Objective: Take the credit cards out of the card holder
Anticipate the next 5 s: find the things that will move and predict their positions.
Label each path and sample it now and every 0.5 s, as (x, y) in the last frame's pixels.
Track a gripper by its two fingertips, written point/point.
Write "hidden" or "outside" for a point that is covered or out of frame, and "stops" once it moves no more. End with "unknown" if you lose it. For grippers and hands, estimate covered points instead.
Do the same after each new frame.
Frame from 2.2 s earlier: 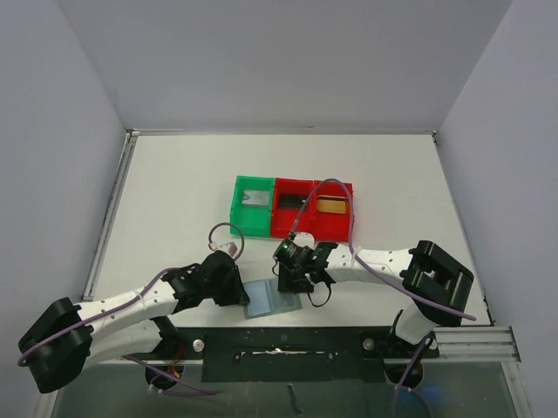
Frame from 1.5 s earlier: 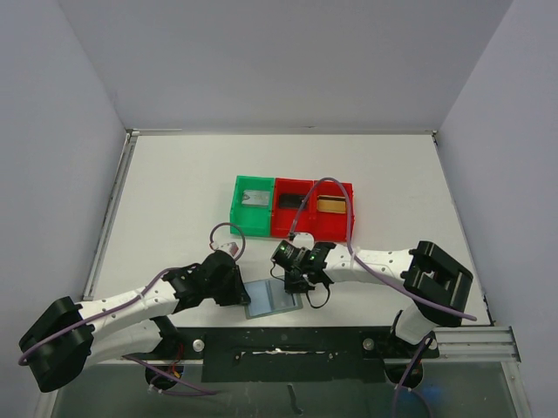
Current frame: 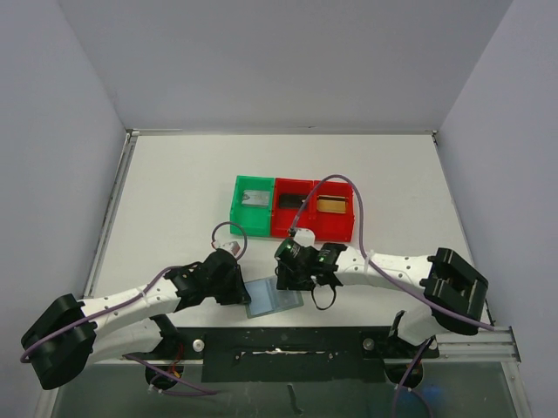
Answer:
robot's right gripper: (279, 286)/(291, 287) (284, 288)/(292, 288) (287, 289)/(292, 288) (287, 289)/(293, 289) (286, 290)/(292, 290) (282, 288)/(287, 288) (262, 291)/(270, 291) (256, 292)/(266, 291) (282, 285)/(298, 286) (289, 291)/(298, 291) (287, 289)/(298, 289)

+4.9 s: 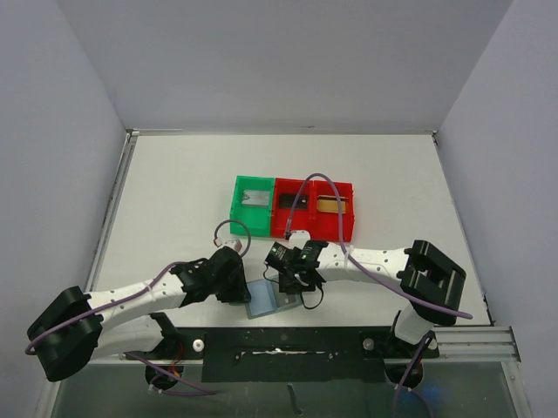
robot's left gripper: (247, 298)/(250, 298) (248, 298)/(250, 298) (248, 298)/(250, 298) (248, 298)/(251, 298) (248, 298)/(251, 298) (248, 298)/(251, 298) (248, 295)/(251, 295) (252, 289)/(258, 288) (257, 295)/(264, 294) (256, 299)/(261, 299) (258, 300)/(260, 299)
robot's right gripper: (288, 289)/(298, 289) (284, 290)/(301, 289) (281, 289)/(294, 288) (285, 290)/(293, 290) (281, 287)/(287, 287) (269, 289)/(280, 289) (257, 291)/(267, 290) (277, 280)/(292, 284) (275, 287)/(287, 289) (271, 291)/(278, 292) (271, 295)/(273, 295)

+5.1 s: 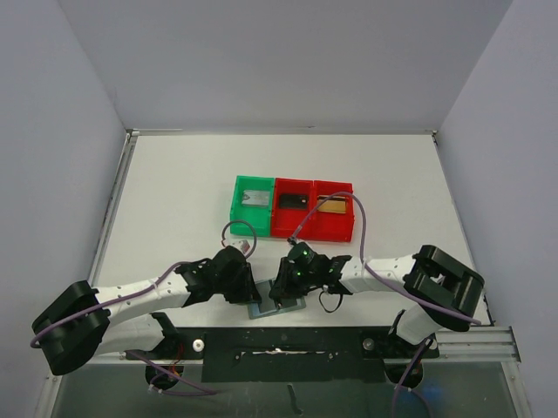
black credit card: (281, 295) (279, 295) (275, 294) (275, 294) (276, 293) (276, 292) (276, 292) (275, 291) (273, 288) (273, 279) hidden
robot's left gripper: (258, 300)/(260, 299) (258, 299)/(260, 299) (257, 299)/(259, 299) (257, 299)/(259, 299) (255, 295)/(259, 295) (267, 296)/(267, 296) (259, 299)/(259, 299) (259, 298)/(259, 298) (254, 298)/(254, 298) (247, 292)/(255, 291) (209, 251)/(230, 246)
robot's right gripper: (271, 295)/(273, 295) (271, 295)/(274, 296) (274, 294)/(274, 295) (276, 292)/(276, 292) (282, 292)/(282, 292) (276, 292)/(276, 292) (274, 291)/(275, 292) (271, 291)/(272, 292) (272, 284)/(272, 284) (279, 274)/(279, 274) (315, 223)/(315, 223)

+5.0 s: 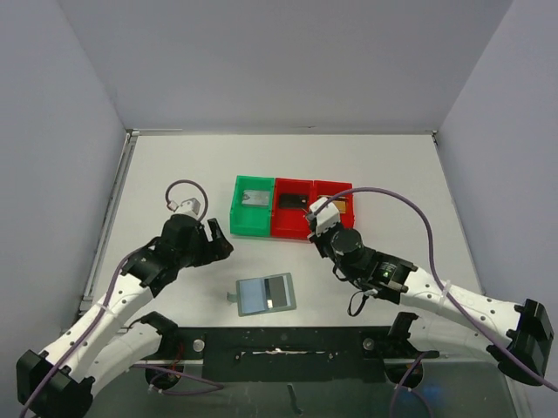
robot's left gripper: (211, 253)/(232, 248) (200, 240)/(222, 237) (195, 238)/(217, 235) (195, 239)/(217, 235) (194, 239)/(216, 235) (196, 240)/(218, 236) (196, 240)/(218, 236) (197, 240)/(219, 237) stops
robot's right gripper: (314, 226)/(314, 226) (315, 202)/(315, 202) (296, 194)/(296, 194) (293, 195)/(293, 195) (294, 197)/(294, 197) (295, 194)/(295, 194) (295, 194)/(295, 193) (295, 196)/(295, 192) (296, 201)/(297, 193) (295, 203)/(298, 190) (295, 187)/(301, 172)

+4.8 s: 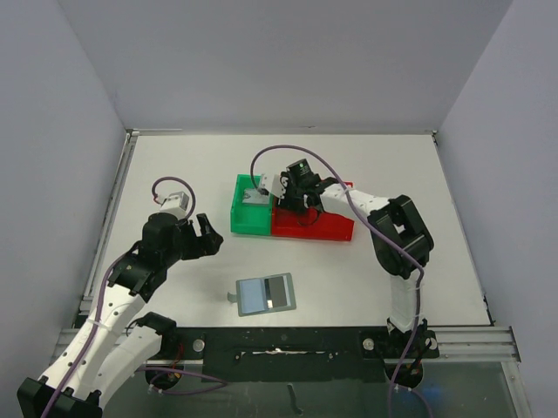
black credit card: (276, 293) (276, 293) (276, 293) (276, 293) (276, 293) (274, 293) (272, 293) (269, 293) stops
robot's left gripper: (200, 241)/(221, 238) (201, 242)/(222, 240) (208, 242)/(229, 238) (257, 276)/(269, 275) (263, 290)/(272, 288) (267, 286)/(275, 285) (258, 292)/(265, 290) (263, 293)/(268, 290) (262, 294)/(262, 294) stops
robot's right gripper: (294, 202)/(297, 188) (303, 176)/(316, 161) (307, 223)/(332, 214) (283, 276)/(292, 275) (281, 281)/(286, 281) (280, 287)/(283, 288) (276, 286)/(278, 287) (275, 286)/(277, 287) (273, 287)/(276, 288) (273, 287)/(276, 288) (282, 287)/(284, 288)

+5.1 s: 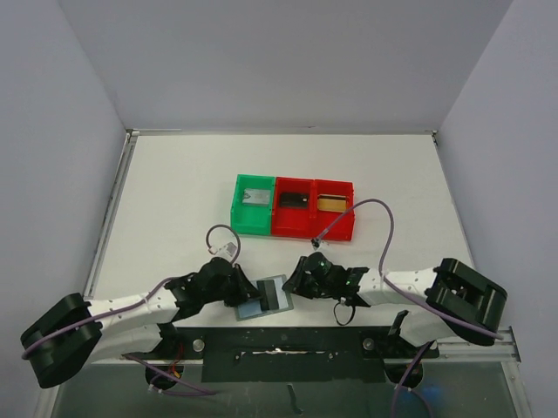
black credit card: (268, 294) (276, 292) (273, 293) (268, 290) (262, 286) (260, 282) (264, 279) (269, 275) (273, 271) (276, 270) (277, 271)
robot's left gripper: (262, 296)/(262, 296) (271, 292)/(271, 292) (266, 293)/(269, 292) (269, 296)/(271, 295) (262, 293)/(262, 293) (257, 287)/(257, 287) (263, 280)/(263, 280) (266, 280)/(266, 280) (270, 276)/(270, 276) stops
robot's right gripper: (284, 287)/(287, 288) (289, 282)/(294, 283) (280, 286)/(285, 287) (278, 287)/(282, 289) (280, 287)/(286, 288) (275, 277)/(291, 279) (284, 270)/(301, 274) (290, 268)/(298, 272) (280, 269)/(285, 271) (281, 267)/(283, 268) (281, 268)/(281, 268)

